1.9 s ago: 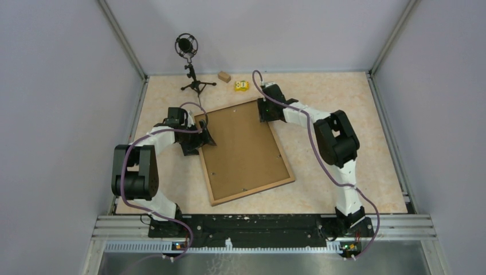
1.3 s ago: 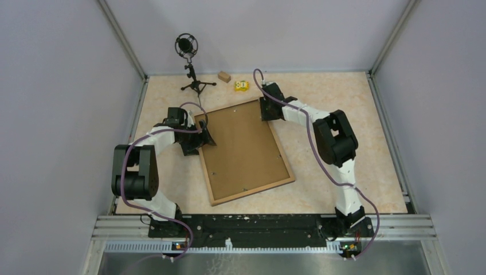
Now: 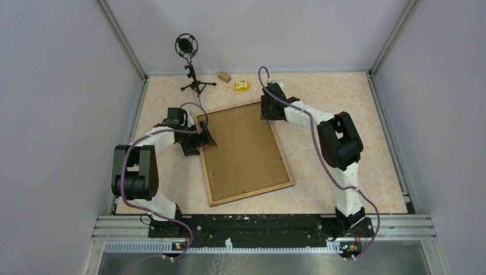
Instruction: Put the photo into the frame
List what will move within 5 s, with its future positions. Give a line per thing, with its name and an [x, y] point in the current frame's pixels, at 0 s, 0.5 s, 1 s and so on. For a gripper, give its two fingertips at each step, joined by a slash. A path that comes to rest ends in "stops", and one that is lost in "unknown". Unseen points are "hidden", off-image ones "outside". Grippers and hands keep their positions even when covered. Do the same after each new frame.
wooden picture frame with brown backing: [243, 153] [243, 153] [243, 153] [243, 153] [243, 153] [243, 153] [243, 153] [243, 152] [248, 149] [254, 150] [253, 154]
robot's left gripper: [201, 153]/[216, 145] [201, 153]/[216, 145] [201, 153]/[216, 145] [201, 153]/[216, 144] [201, 153]/[216, 144] [201, 153]/[216, 144] [201, 152]/[216, 144] [201, 152]/[217, 145] [218, 153]/[236, 151] [220, 177]/[235, 167] [217, 191]/[229, 180]
robot's right gripper: [263, 117]/[273, 117] [263, 119]/[273, 119] [264, 119]/[271, 119] [266, 119]/[271, 119] [267, 119]/[270, 119] [268, 119]/[271, 119] [267, 118]/[274, 118] [269, 116]/[270, 116] [289, 123]/[290, 123] [306, 146]/[307, 147] [293, 154]/[298, 158]

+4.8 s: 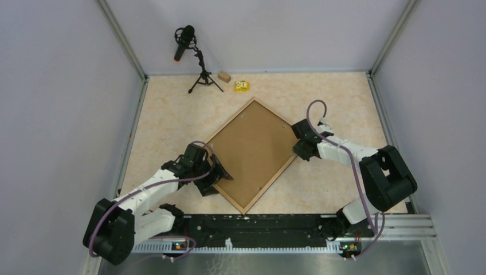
wooden picture frame with brown backing: [253, 155] [253, 153] [255, 146] [252, 145] stops
robot's left gripper: [219, 191]/[232, 178] [216, 187]/[224, 180] [213, 175]/[216, 173] [207, 165]/[210, 164] [198, 159]/[200, 159] stops
robot's right gripper: [297, 152]/[299, 153] [288, 148]/[308, 154] [280, 110]/[299, 114] [281, 121]/[298, 125] [284, 135]/[302, 139] [288, 134]/[306, 133] [288, 139]/[302, 137] [290, 139]/[301, 138] [291, 139]/[298, 138] stops

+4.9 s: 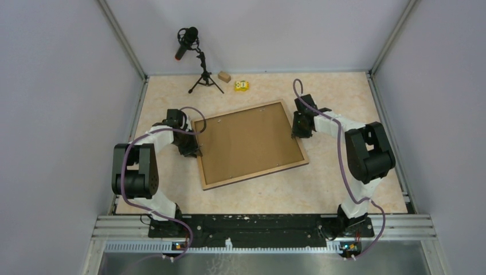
wooden picture frame with brown backing: [249, 144] [249, 144] [249, 144] [249, 144] [249, 144] [249, 144] [246, 148] [244, 150] stops
robot's left gripper: [199, 156]/[201, 155] [199, 155]/[201, 154] [199, 155]/[201, 154] [199, 155]/[202, 154] [199, 155]/[202, 154] [199, 155]/[202, 154] [198, 145]/[201, 144] [190, 147]/[207, 139] [214, 187]/[227, 176] [218, 183]/[232, 172] [201, 170]/[212, 163]
robot's right gripper: [294, 136]/[298, 137] [295, 136]/[299, 138] [292, 138]/[303, 140] [298, 137]/[299, 137] [291, 133]/[305, 135] [290, 128]/[299, 129] [297, 141]/[298, 141] [285, 142]/[305, 144] [272, 107]/[292, 107] [275, 121]/[292, 121] [272, 140]/[288, 139]

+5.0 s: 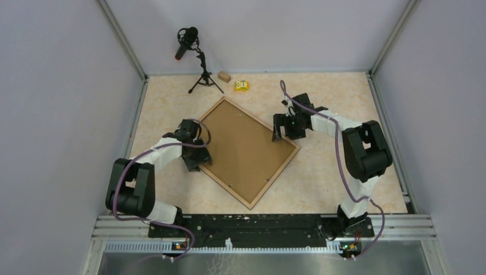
robot's left gripper: [200, 170]/[211, 164] [200, 160]/[200, 160] [199, 158]/[199, 158] [206, 149]/[206, 149] stops
robot's right gripper: [272, 141]/[288, 139] [273, 145]/[289, 141] [276, 138]/[294, 136] [273, 146]/[291, 146] [284, 152]/[300, 152] [286, 156]/[299, 155] [286, 155]/[294, 155] [288, 154]/[293, 154] [285, 152]/[301, 149] [257, 96]/[276, 95] [266, 121]/[281, 118]

